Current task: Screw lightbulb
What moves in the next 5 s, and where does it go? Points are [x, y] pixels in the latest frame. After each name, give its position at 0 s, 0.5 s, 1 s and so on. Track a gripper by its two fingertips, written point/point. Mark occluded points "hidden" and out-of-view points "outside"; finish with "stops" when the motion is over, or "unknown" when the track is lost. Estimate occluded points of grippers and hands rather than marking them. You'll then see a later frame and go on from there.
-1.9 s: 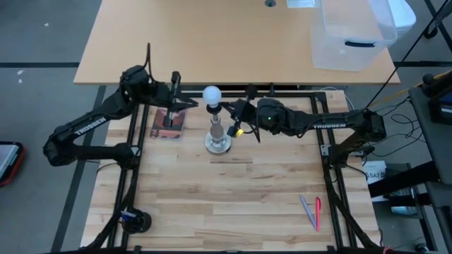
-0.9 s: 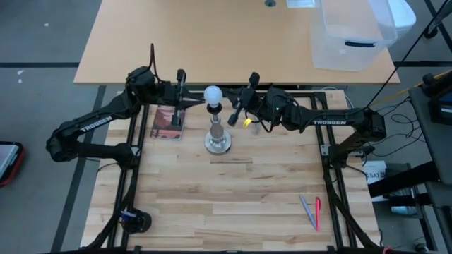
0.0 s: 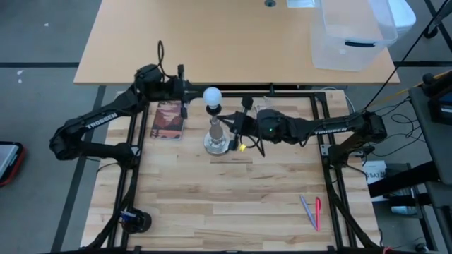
robot's left gripper: [207, 92]/[207, 93] [199, 98]/[199, 100] [206, 104]/[206, 106] [207, 105]/[207, 106] [205, 101]/[205, 102] [203, 93]/[203, 94] [201, 97]/[201, 98] [196, 103]/[196, 104] [171, 105]/[172, 106] [177, 110]/[177, 111] [177, 115]/[178, 117]
robot's right gripper: [216, 116]/[216, 116] [223, 102]/[223, 102] [222, 86]/[222, 86] [216, 85]/[216, 85] [215, 91]/[215, 91] [213, 100]/[213, 100] [215, 116]/[215, 116] [211, 119]/[211, 119] [227, 98]/[227, 98] [263, 106]/[263, 106] [282, 116]/[282, 116]

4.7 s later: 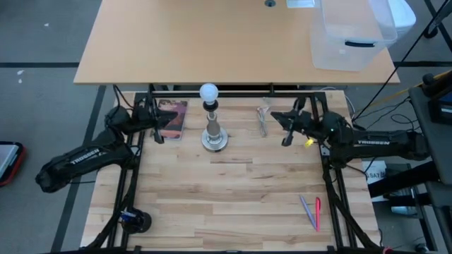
robot's left gripper: [179, 113]/[179, 115] [175, 117]/[175, 119] [173, 123]/[173, 125] [176, 125]/[176, 127] [178, 132]/[178, 133] stops
robot's right gripper: [270, 112]/[270, 112] [285, 119]/[285, 119] [283, 124]/[283, 124] [283, 128]/[283, 128] [284, 128]/[284, 128] stops

